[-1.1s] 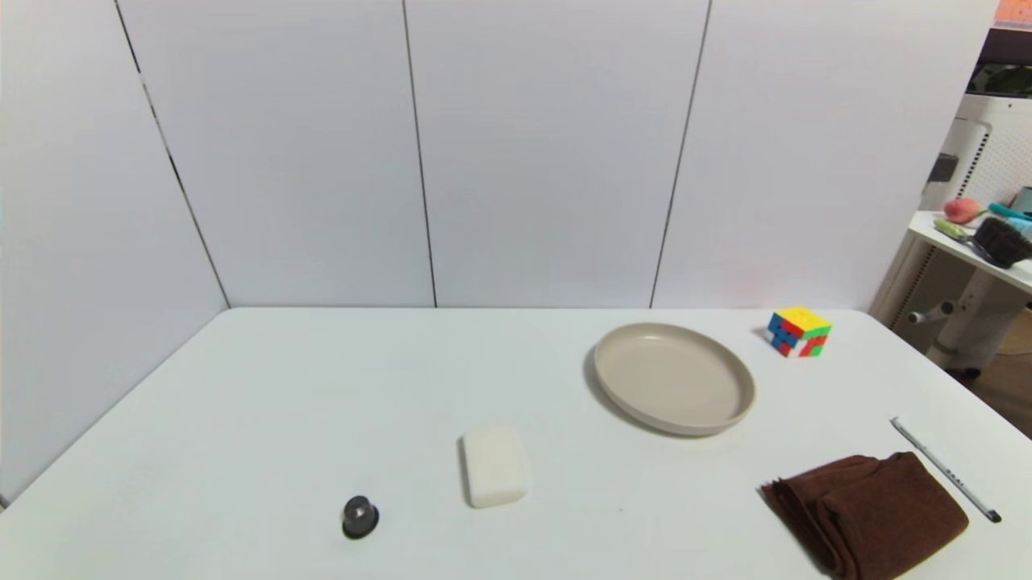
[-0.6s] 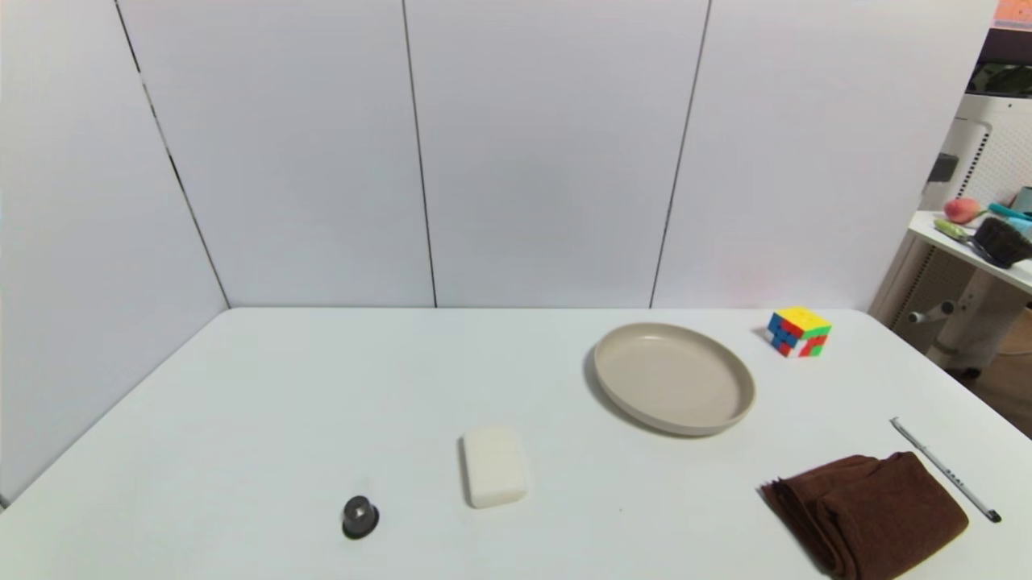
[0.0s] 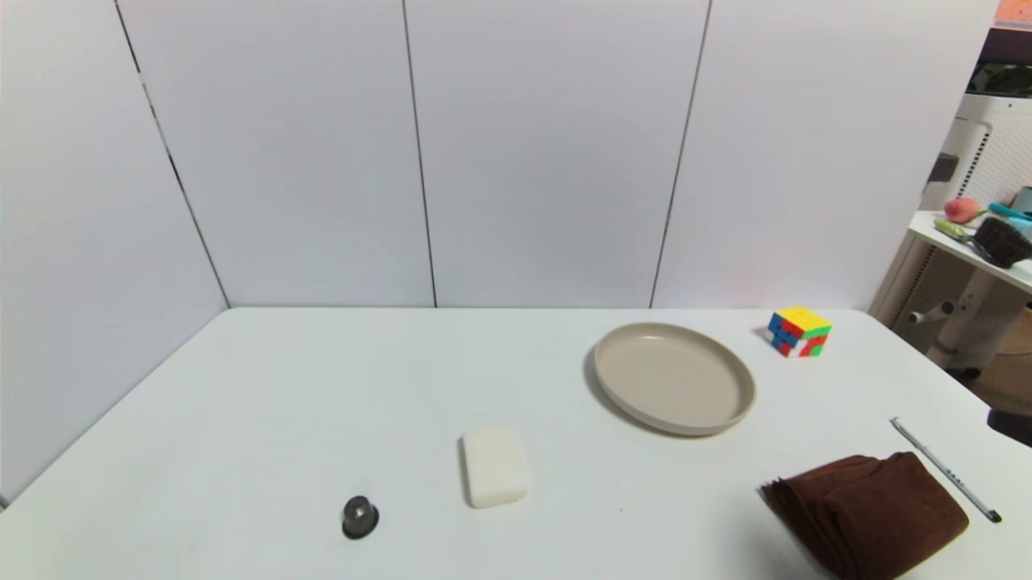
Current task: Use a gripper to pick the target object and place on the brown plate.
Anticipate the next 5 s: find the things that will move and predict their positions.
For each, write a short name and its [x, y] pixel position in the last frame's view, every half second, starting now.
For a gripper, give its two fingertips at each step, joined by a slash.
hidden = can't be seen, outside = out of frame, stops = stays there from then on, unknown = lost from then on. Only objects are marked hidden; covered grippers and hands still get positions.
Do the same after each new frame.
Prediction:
brown folded towel: [867, 514] [867, 514] [867, 514] [867, 514] [867, 514] [867, 515] [866, 516] [859, 490] [824, 366] [729, 323] [696, 347]
robot's right gripper: [977, 424]/outside [862, 402]/[986, 473] [834, 465]/[957, 538] [821, 468]/[933, 532] [825, 475]/[937, 540] [816, 481]/[925, 543] [831, 505]/[891, 539] [846, 479]/[876, 494] [810, 347]/[838, 355] [712, 315]/[733, 317] [681, 341]/[718, 341]

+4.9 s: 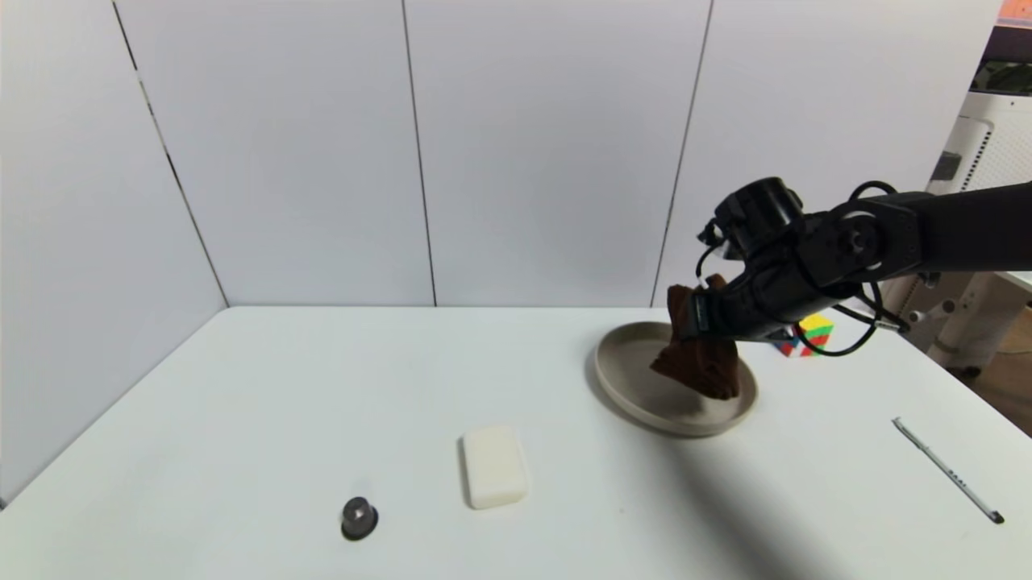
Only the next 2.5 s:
brown folded towel: [697, 346] [691, 355] [686, 363] [681, 371] stops
robot's right gripper: [684, 339]/[717, 339] [672, 347]/[728, 348] [790, 386]/[870, 380] [970, 544]/outside outside outside

